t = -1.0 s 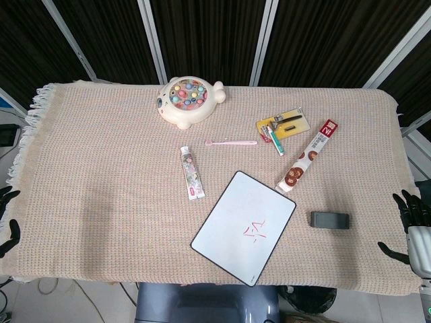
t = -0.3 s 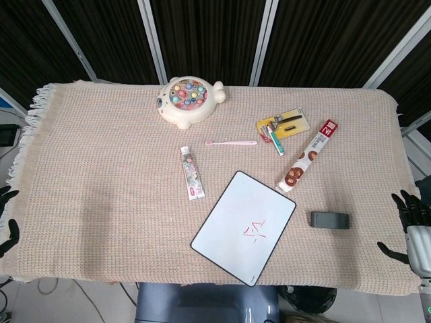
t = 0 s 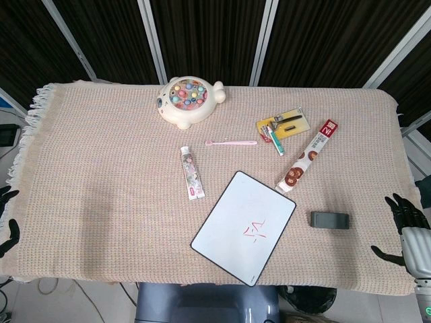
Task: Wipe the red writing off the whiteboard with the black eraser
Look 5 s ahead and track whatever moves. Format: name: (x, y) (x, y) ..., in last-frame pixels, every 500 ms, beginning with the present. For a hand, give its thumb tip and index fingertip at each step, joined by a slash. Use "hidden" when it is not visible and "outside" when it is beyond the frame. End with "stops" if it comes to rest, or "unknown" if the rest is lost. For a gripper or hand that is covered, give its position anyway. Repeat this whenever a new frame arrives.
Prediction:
black eraser: (330, 220) (330, 220) (330, 220) (330, 220) (330, 220) (330, 220) (329, 219) (319, 214) (291, 207) (261, 210) (249, 219)
right robot hand: (372, 247)/(386, 197) (360, 242)/(368, 193) (345, 235)/(349, 190) (340, 237)/(341, 199) (336, 233)/(336, 204) (332, 229)/(331, 207) (330, 227)/(329, 209) (320, 222)/(319, 205) (295, 216)/(291, 199) (265, 218)/(260, 201) (252, 227)/(247, 211)

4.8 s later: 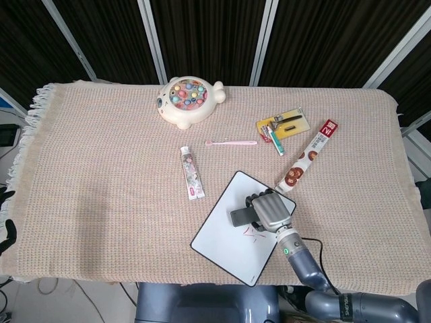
black eraser: (249, 215) (248, 226) (252, 238) (263, 229) (266, 217) (264, 225) (268, 228) (287, 215) (312, 212) (325, 217) (325, 218)
right robot hand: (253, 223)/(247, 206) (252, 234)/(246, 217) (257, 246)/(250, 229) (266, 237)/(261, 221) (268, 226)/(264, 209) (266, 233)/(262, 217) (270, 236)/(266, 220) (289, 224)/(286, 206) (313, 221)/(312, 203) (327, 225)/(324, 208) (332, 229)/(327, 185)

